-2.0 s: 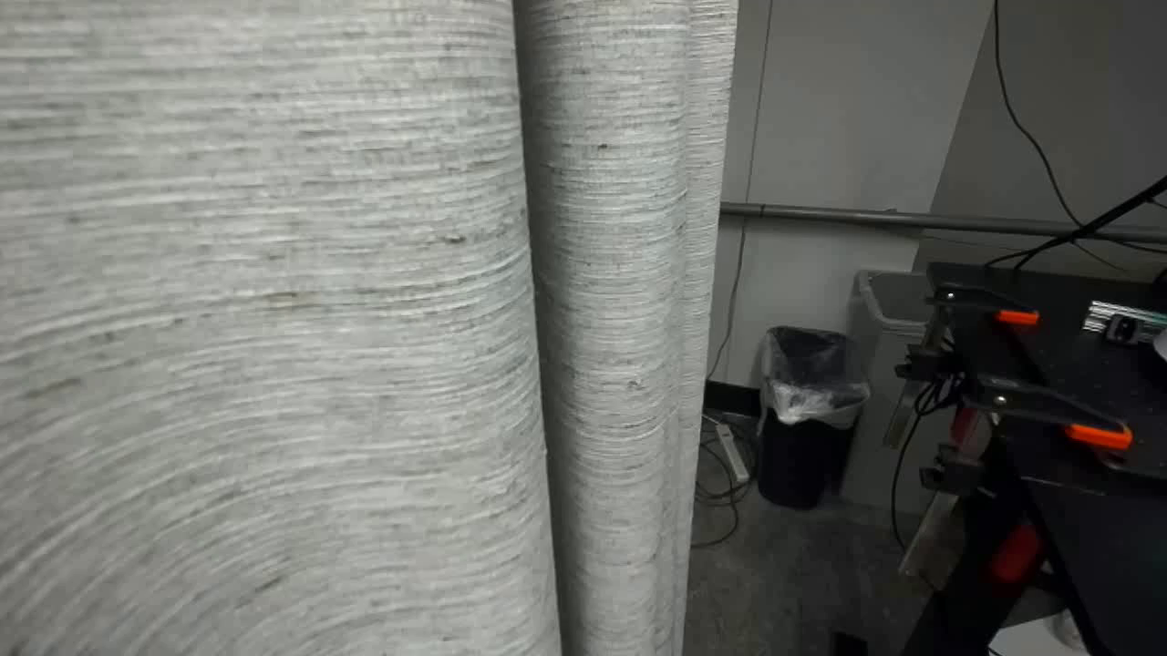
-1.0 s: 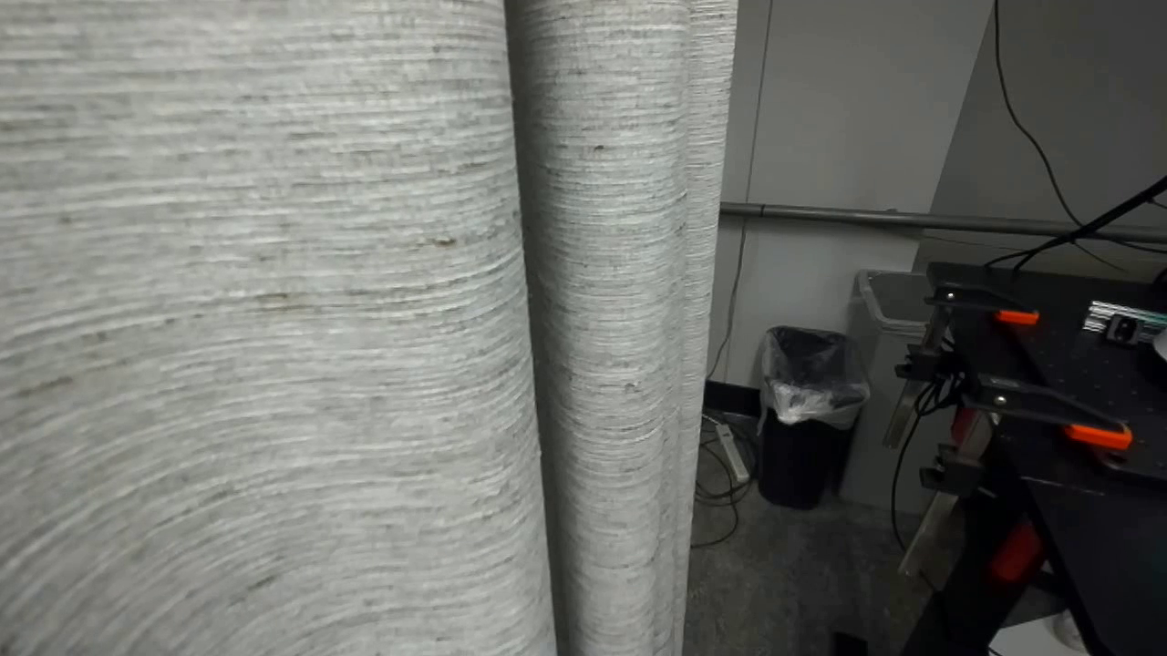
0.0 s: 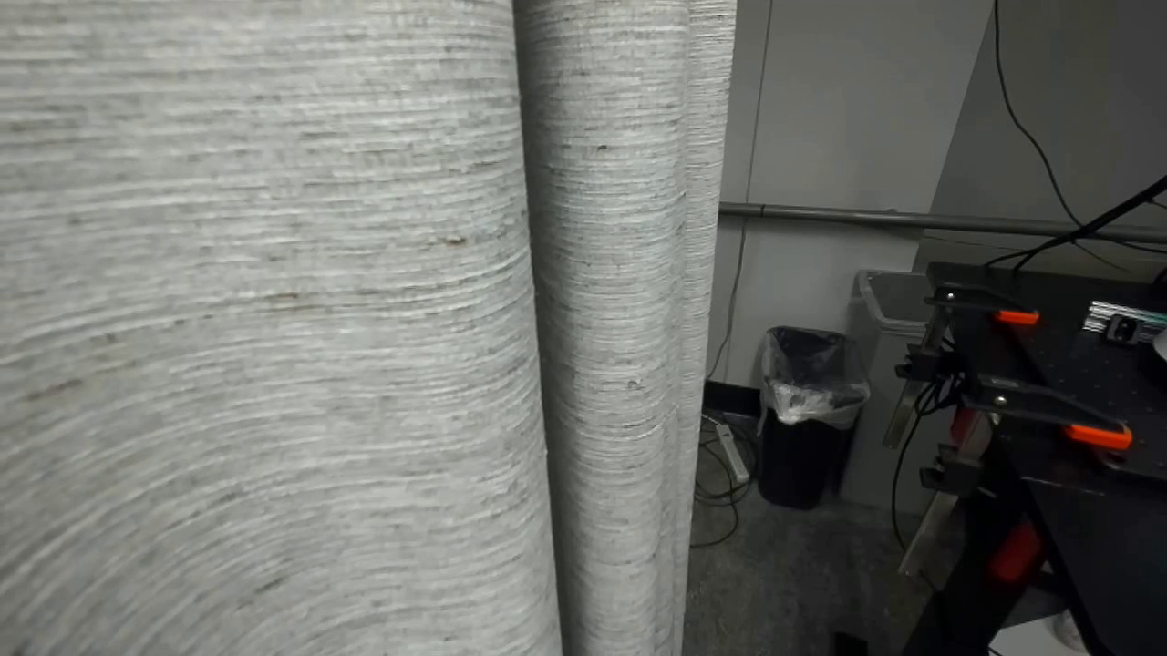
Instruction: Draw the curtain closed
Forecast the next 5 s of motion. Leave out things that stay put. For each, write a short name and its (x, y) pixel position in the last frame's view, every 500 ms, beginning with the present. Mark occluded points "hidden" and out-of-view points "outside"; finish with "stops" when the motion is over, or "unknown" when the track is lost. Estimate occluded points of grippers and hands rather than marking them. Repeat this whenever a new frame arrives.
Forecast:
light gray textured curtain: (354, 323) (354, 323) (354, 323) (354, 323) (353, 323) (350, 323) (348, 324) (340, 324) (326, 324) stops

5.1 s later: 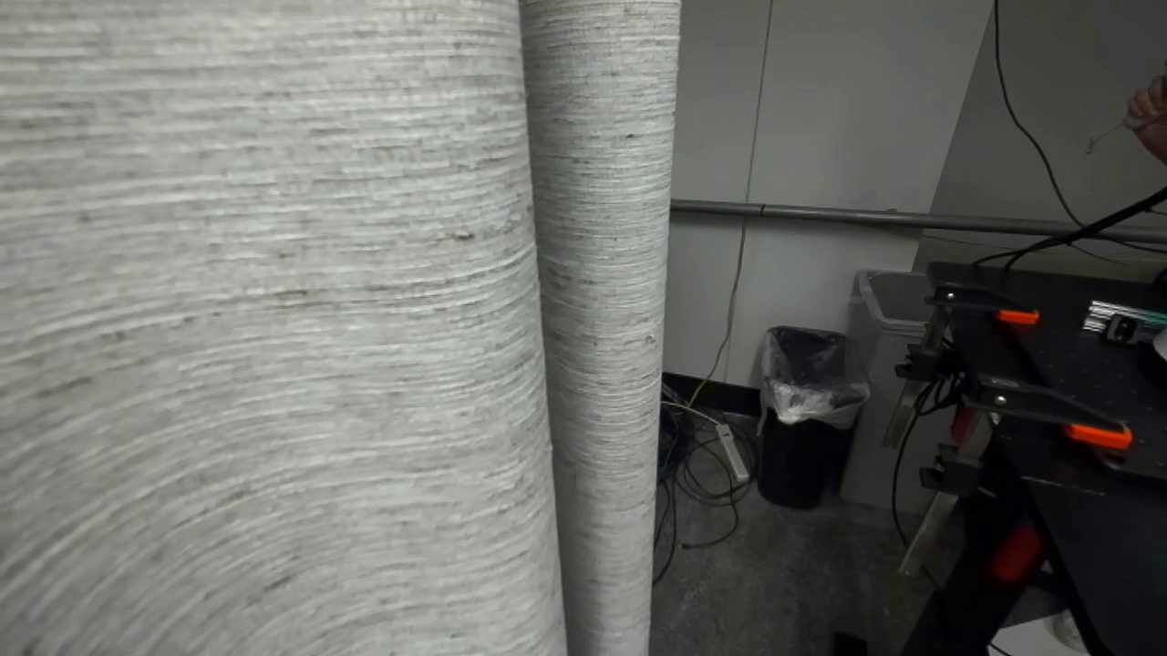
light gray textured curtain: (332, 324) (330, 324) (329, 323) (327, 321) (325, 319) (334, 319) (344, 320) (354, 321) stops

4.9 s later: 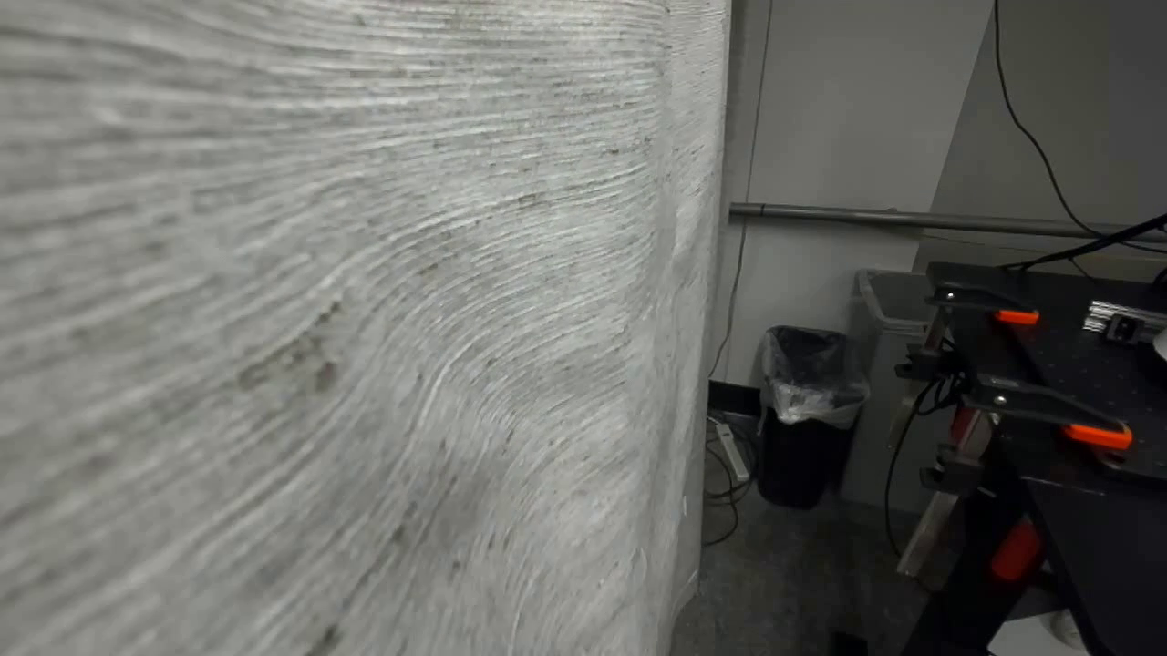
light gray textured curtain: (354, 321) (377, 316) (382, 319) (382, 326) (371, 322) (365, 319) (373, 321) (370, 323) stops

